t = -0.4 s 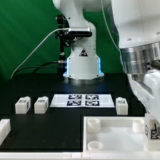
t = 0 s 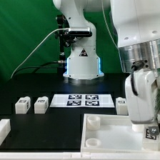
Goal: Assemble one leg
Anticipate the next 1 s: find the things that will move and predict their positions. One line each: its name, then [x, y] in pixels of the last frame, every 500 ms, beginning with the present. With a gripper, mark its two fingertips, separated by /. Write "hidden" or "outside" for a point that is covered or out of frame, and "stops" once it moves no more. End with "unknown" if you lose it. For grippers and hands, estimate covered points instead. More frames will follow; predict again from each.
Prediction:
robot gripper: [154, 134]/[150, 126] [156, 135]/[149, 120] [159, 105]/[159, 107]

